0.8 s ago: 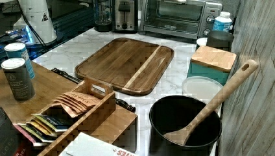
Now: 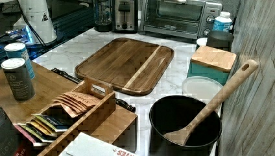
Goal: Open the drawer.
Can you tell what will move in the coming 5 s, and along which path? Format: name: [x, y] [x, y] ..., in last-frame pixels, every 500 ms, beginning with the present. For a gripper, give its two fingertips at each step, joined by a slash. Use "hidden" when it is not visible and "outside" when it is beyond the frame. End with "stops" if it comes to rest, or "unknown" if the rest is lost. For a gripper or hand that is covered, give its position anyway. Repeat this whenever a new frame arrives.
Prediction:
black robot gripper: outside outside [119, 37]/[142, 32] [112, 44]/[135, 38] [100, 55]/[124, 49] [87, 65]/[113, 59] [80, 74]/[107, 67] [81, 79]/[108, 73] [79, 82]/[107, 79] [77, 84]/[105, 84] [77, 84]/[105, 87]

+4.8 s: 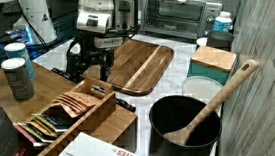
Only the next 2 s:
wooden drawer with black handle: [60, 115] [62, 113] [64, 111] [80, 99] [104, 79]
black robot gripper: [76, 85]/[103, 87] [78, 83]/[109, 87] [81, 81]/[115, 86] [95, 73]/[126, 79] [116, 61]/[141, 67]

